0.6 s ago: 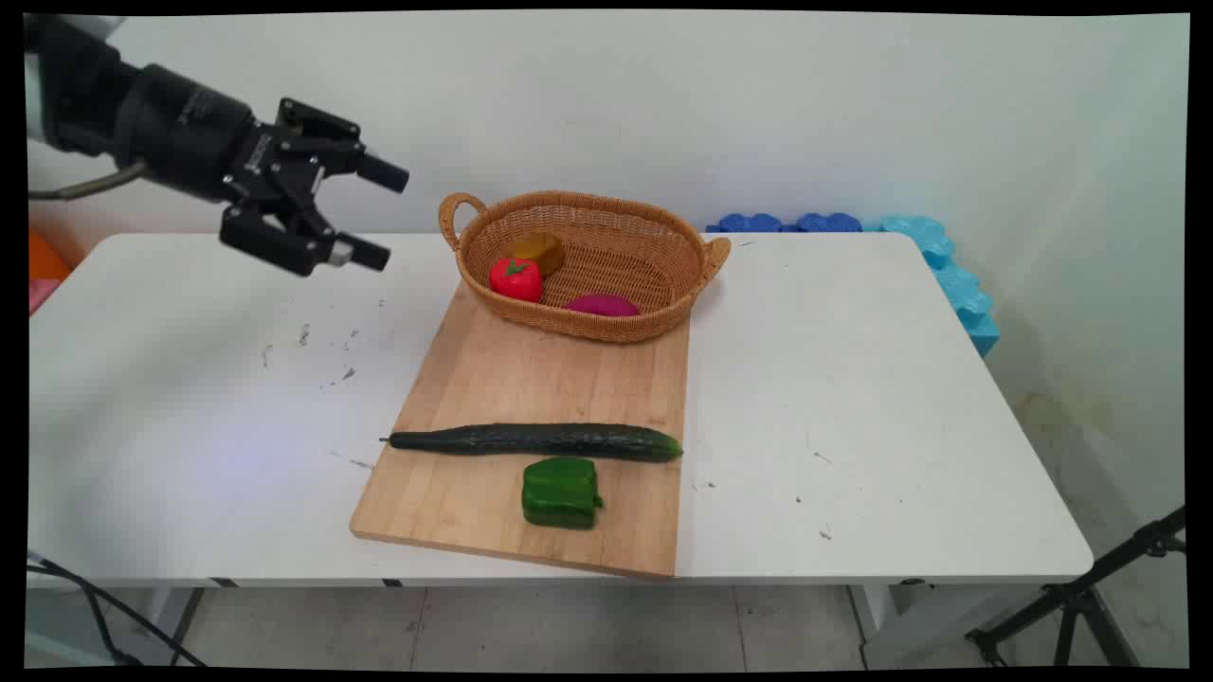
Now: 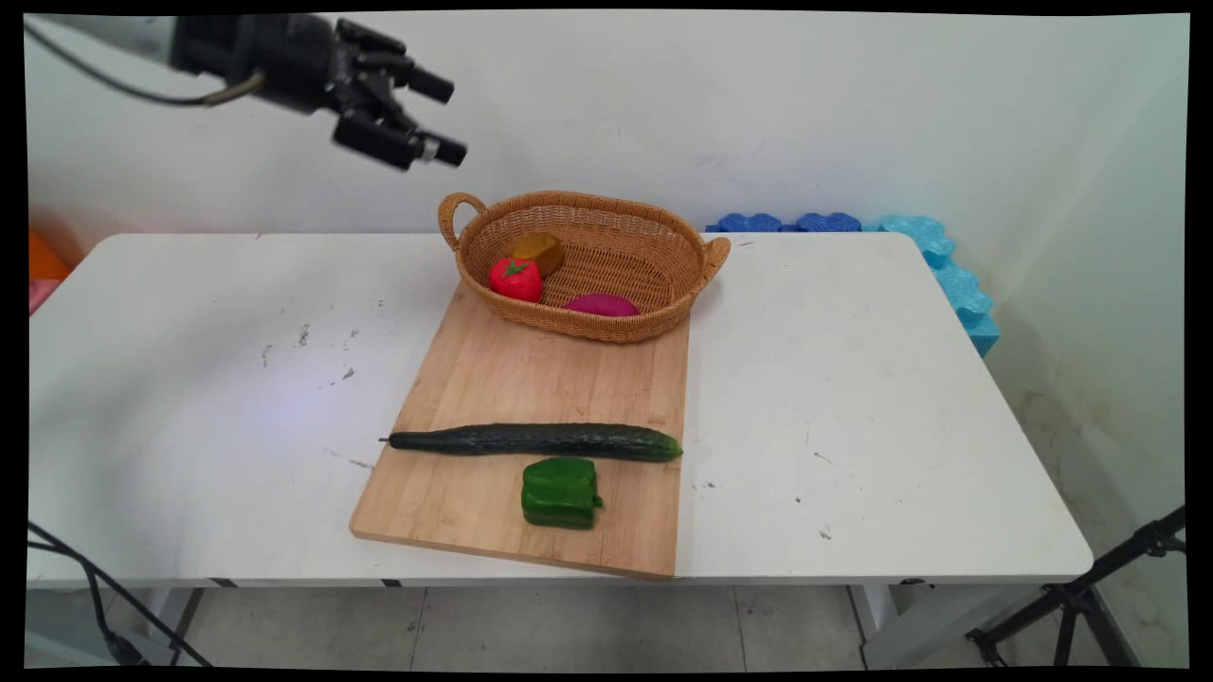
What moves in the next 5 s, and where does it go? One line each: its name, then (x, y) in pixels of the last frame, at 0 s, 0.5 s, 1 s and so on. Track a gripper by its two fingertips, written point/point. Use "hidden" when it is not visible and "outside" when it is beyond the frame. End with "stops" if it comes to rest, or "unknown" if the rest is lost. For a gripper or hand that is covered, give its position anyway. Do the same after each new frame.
brown potato: (536, 256) (536, 256) (536, 256) (536, 256) (536, 256) (536, 256) (537, 257) (538, 256) (529, 240) (519, 224) (505, 228)
black robot gripper: (451, 93)/(464, 155) (481, 125)/(485, 162) (512, 157)/(506, 169) (527, 182)/(522, 196) (543, 207)/(539, 223) (556, 230)/(552, 246) (556, 240)/(551, 255) (551, 239)/(547, 255) (539, 222)/(536, 240) (528, 206)/(524, 225) (512, 209)/(508, 231)

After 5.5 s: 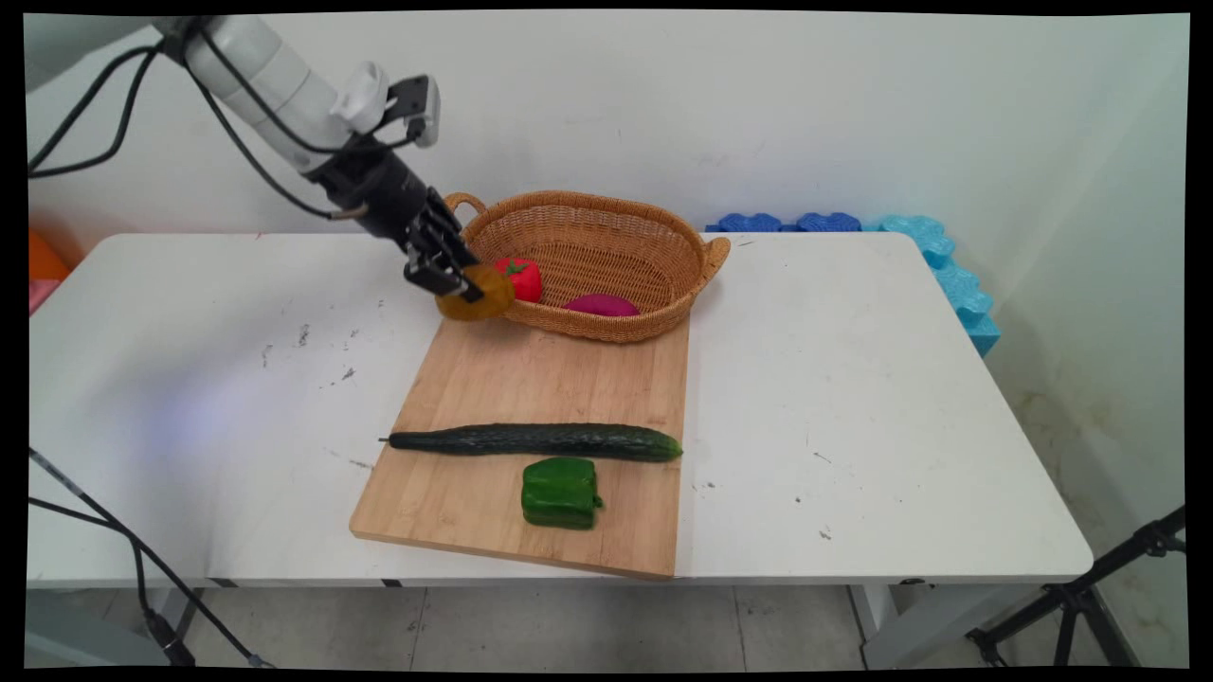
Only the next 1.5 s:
brown potato: (476, 292) (469, 333) (476, 350) (479, 360)
black robot gripper: (483, 273)/(476, 297) (478, 314)/(471, 339) (485, 333)/(478, 357) (489, 341)/(481, 366)

